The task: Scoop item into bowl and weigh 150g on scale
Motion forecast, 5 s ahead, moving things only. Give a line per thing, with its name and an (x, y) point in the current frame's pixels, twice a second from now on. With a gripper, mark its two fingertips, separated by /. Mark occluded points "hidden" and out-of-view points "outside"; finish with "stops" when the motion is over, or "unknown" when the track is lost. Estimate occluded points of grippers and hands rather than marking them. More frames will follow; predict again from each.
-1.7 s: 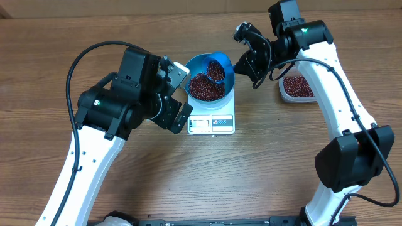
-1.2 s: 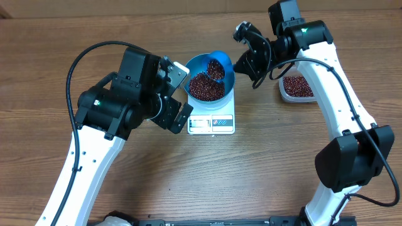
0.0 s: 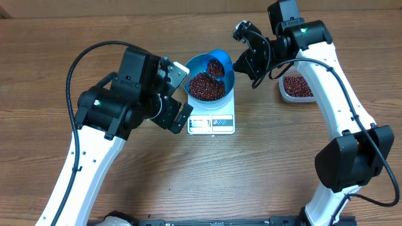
blue plastic scoop: (223, 64) (222, 68) (222, 70) (221, 72) (221, 72) (221, 69) (220, 67) (221, 70) stops

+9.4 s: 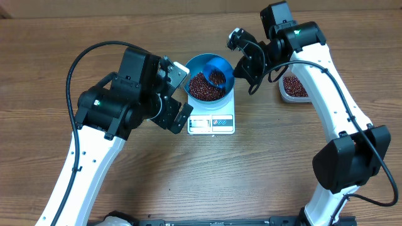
blue plastic scoop: (222, 73) (222, 71) (222, 71) (222, 72) (219, 72) (237, 57) (281, 46) (319, 54) (325, 59) (324, 61) (321, 63)
robot's right gripper: (236, 74)/(236, 74) (236, 73)/(236, 73) (236, 74)/(236, 74) (236, 74)/(236, 74) (236, 74)/(236, 74) (250, 60)/(250, 60) (304, 51)/(304, 51) (349, 69)/(350, 69) (340, 69)/(340, 69) (334, 71)/(334, 71) (330, 75)/(330, 75)

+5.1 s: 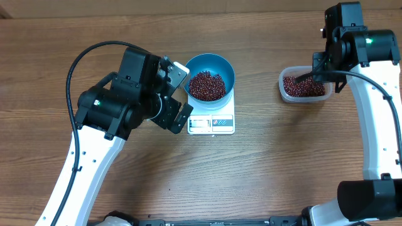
blue plastic scoop: (320, 63) (288, 93) (280, 116) (280, 119) (280, 122) stops
robot's left gripper: (160, 94)/(190, 113) (160, 93)/(190, 113) (160, 94)/(190, 113) (160, 94)/(190, 113) (160, 93)/(190, 113) (160, 93)/(190, 113) (160, 94)/(190, 113) (160, 94)/(190, 113) (160, 94)/(190, 113) (160, 94)/(190, 114) (128, 145)/(164, 159)
robot's right gripper: (330, 75)/(330, 75) (290, 93)/(290, 93) (296, 119)/(296, 119) (294, 126)/(300, 130) (292, 126)/(311, 139) (309, 109)/(331, 123) (261, 116)/(287, 108) (250, 124)/(277, 112) stops

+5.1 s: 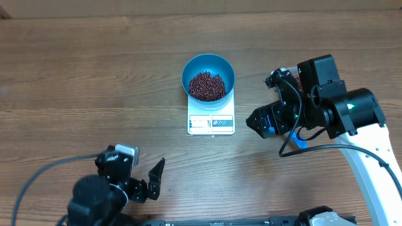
robot's left gripper: (129, 149)/(163, 160) (133, 140)/(162, 141) (130, 135)/(158, 135) (131, 134)/(161, 137) stops
robot's right gripper: (250, 124)/(277, 111) (250, 124)/(277, 111) (250, 124)/(277, 111) (250, 124)/(277, 111) (250, 124)/(277, 111) (266, 137)/(297, 116) (283, 163)/(318, 137) (261, 142)/(290, 126) (267, 137)/(296, 127) stops

